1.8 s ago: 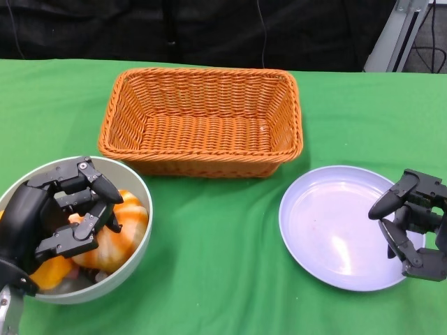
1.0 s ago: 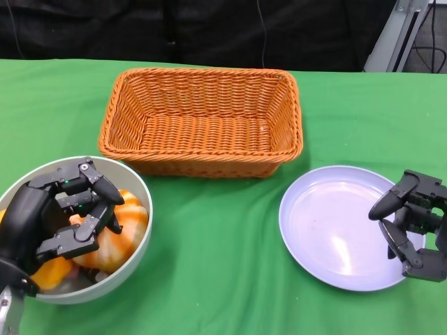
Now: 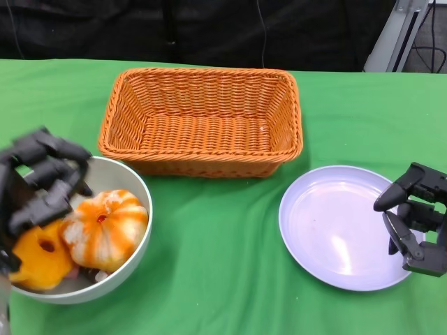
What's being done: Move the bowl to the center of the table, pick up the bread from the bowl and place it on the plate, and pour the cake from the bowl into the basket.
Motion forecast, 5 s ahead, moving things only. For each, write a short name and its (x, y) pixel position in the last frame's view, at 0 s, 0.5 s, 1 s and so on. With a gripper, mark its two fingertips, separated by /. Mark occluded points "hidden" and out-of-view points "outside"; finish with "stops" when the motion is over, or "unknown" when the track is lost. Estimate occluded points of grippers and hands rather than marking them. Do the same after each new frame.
grey bowl: (71, 230) (71, 230) (71, 230) (71, 230) (71, 230) (71, 230) (76, 233) (83, 236) (86, 238) (94, 239) (113, 241)
orange and white striped bread: (105, 230) (105, 230) (105, 230) (105, 230) (105, 230) (105, 230) (111, 234) (118, 239) (122, 241) (129, 242) (147, 245)
orange ring-shaped bread: (32, 248) (32, 248) (32, 248) (32, 248) (32, 249) (31, 249) (36, 251) (42, 253) (45, 255) (52, 255) (70, 256)
chocolate cake slice: (96, 267) (96, 267) (96, 267) (96, 267) (96, 267) (96, 267) (102, 272) (109, 277) (113, 279) (121, 280) (138, 282)
pink and yellow cake slice: (71, 248) (71, 248) (71, 248) (71, 248) (71, 248) (71, 248) (75, 250) (80, 252) (83, 255) (91, 255) (108, 256)
pink cake slice with cherry: (104, 225) (104, 225) (104, 225) (104, 225) (104, 225) (104, 225) (110, 228) (118, 232) (122, 234) (130, 234) (147, 236)
left gripper: (83, 168)/(90, 156) (22, 133)/(10, 97) outside (3, 191)/(0, 172) (11, 187)/(8, 169) (22, 188)/(20, 172) (31, 188)/(29, 172) (38, 188)/(37, 172) (45, 191)/(41, 175) (54, 188)/(49, 175) (70, 182)/(65, 175)
right gripper: (385, 213)/(375, 208) (375, 212)/(365, 207) (374, 212)/(364, 207) (371, 209)/(362, 204) (370, 208)/(361, 203) (370, 207)/(360, 202) (370, 206)/(360, 201) (370, 205)/(360, 201) (368, 206)/(359, 201) (363, 207)/(354, 202) (357, 209)/(349, 204)

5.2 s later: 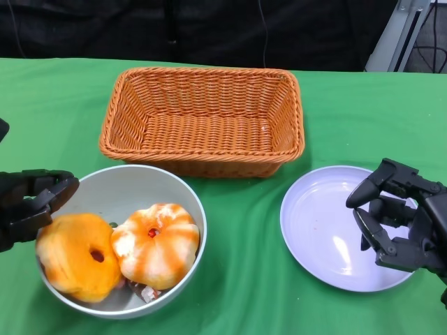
grey bowl: (122, 241) (136, 244) (153, 245) (168, 247) (184, 251) (191, 253) stops
orange and white striped bread: (156, 246) (170, 247) (186, 250) (200, 254) (215, 261) (222, 264) stops
orange ring-shaped bread: (79, 257) (93, 259) (110, 260) (124, 260) (138, 260) (144, 260) stops
chocolate cake slice: (147, 283) (162, 286) (178, 288) (190, 290) (202, 294) stops
pink and yellow cake slice: (117, 257) (131, 259) (146, 260) (158, 260) (171, 261) (178, 262) stops
pink cake slice with cherry: (156, 237) (170, 239) (186, 241) (200, 245) (216, 250) (223, 253) stops
left gripper: (78, 181)/(72, 175) (89, 180)/(84, 179) (103, 176)/(97, 178) (116, 172)/(109, 175) (129, 169)/(123, 172) (133, 167)/(128, 170) (133, 162)/(128, 164) (108, 158)/(92, 144) (60, 170)/(55, 135) (44, 186)/(51, 162) (48, 195)/(56, 181)
right gripper: (355, 209)/(347, 204) (352, 207)/(344, 202) (352, 207)/(344, 203) (351, 208)/(344, 203) (351, 208)/(344, 203) (351, 208)/(343, 203) (351, 208)/(343, 203) (349, 209)/(342, 204) (349, 211)/(342, 205) (346, 211)/(333, 199) (320, 201)/(285, 166)

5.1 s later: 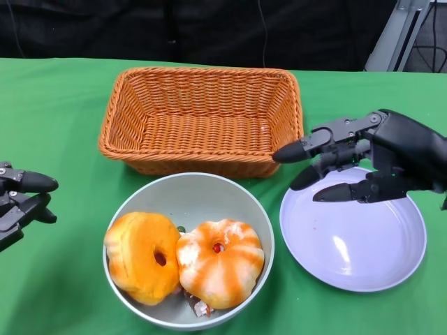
orange and white striped bread: (219, 264) (219, 264) (219, 264) (219, 264) (219, 264) (219, 264) (219, 264) (219, 264) (214, 261) (212, 260) (210, 258)
left gripper: (50, 197)/(57, 185) (51, 198)/(57, 187) (52, 201)/(59, 191) (54, 203)/(60, 194) (54, 205)/(62, 196) (55, 206)/(63, 198) (56, 208)/(65, 200) (57, 208)/(66, 200) (58, 209)/(68, 202) (59, 209)/(71, 202) (61, 210)/(73, 203)
right gripper: (314, 198)/(274, 158) (286, 225)/(236, 186) (264, 229)/(210, 192) (242, 233)/(184, 199) (235, 249)/(176, 214) (232, 269)/(173, 231) (230, 288)/(169, 249) (230, 301)/(175, 263) (217, 295)/(169, 271) (209, 294)/(166, 274) (200, 285)/(164, 265)

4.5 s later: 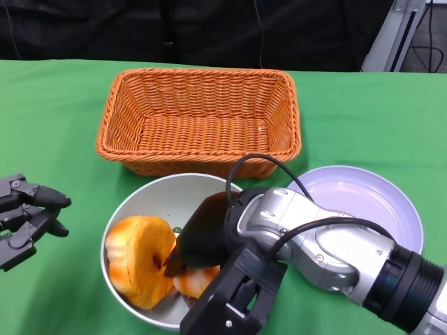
orange and white striped bread: (212, 260) (210, 258) (207, 256) (208, 246) (206, 225) (229, 196) (252, 167) (306, 191) (339, 209) (334, 228) (323, 223)
orange ring-shaped bread: (141, 261) (139, 253) (138, 245) (139, 242) (140, 247) stops
right gripper: (209, 294)/(166, 274) (200, 285)/(164, 265) (191, 276)/(163, 255) (188, 255)/(164, 238) (181, 223)/(158, 213) (208, 189)/(190, 179) (235, 155)/(222, 145) (288, 178)/(278, 167) (318, 203)/(309, 188) (312, 228)/(303, 211) (309, 229)/(293, 207)

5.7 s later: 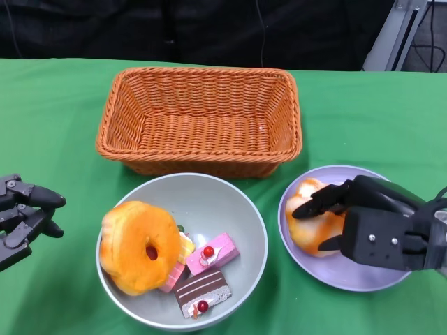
right gripper: (318, 248)/(293, 214) (323, 242)/(294, 207) (331, 239)/(297, 198) (339, 245)/(303, 200) (335, 236)/(299, 185) (318, 222)/(281, 165) (277, 218)/(228, 163) (226, 222)/(172, 176) (205, 226)/(151, 183) (199, 235)/(145, 190) (187, 251)/(132, 203)

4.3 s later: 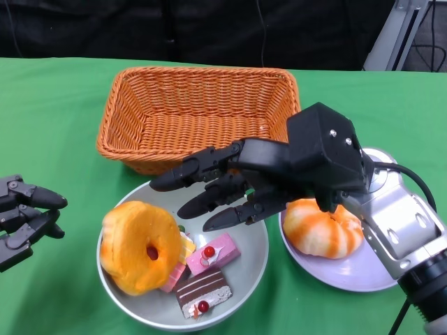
grey bowl: (183, 253) (183, 253) (183, 253) (183, 253) (183, 253) (183, 253) (183, 253) (183, 253) (183, 253) (179, 254) (173, 255)
orange ring-shaped bread: (140, 247) (140, 247) (140, 247) (140, 247) (140, 247) (140, 247) (141, 247) (141, 246) (145, 242) (140, 242) (140, 238)
left gripper: (59, 212)/(66, 203) (60, 211)/(66, 201) (62, 210)/(66, 199) (62, 209)/(66, 197) (63, 209)/(66, 195) (62, 208)/(65, 194) (61, 208)/(65, 193) (61, 207)/(66, 191) (61, 207)/(66, 192) (57, 202)/(64, 189) (47, 200)/(58, 190)
right gripper: (203, 228)/(150, 185) (192, 244)/(137, 198) (180, 260)/(124, 210) (172, 275)/(117, 219) (170, 288)/(117, 221) (163, 290)/(111, 220) (155, 293)/(107, 219) (149, 297)/(104, 218) (145, 299)/(102, 218) (140, 302)/(98, 218) (142, 292)/(103, 211)

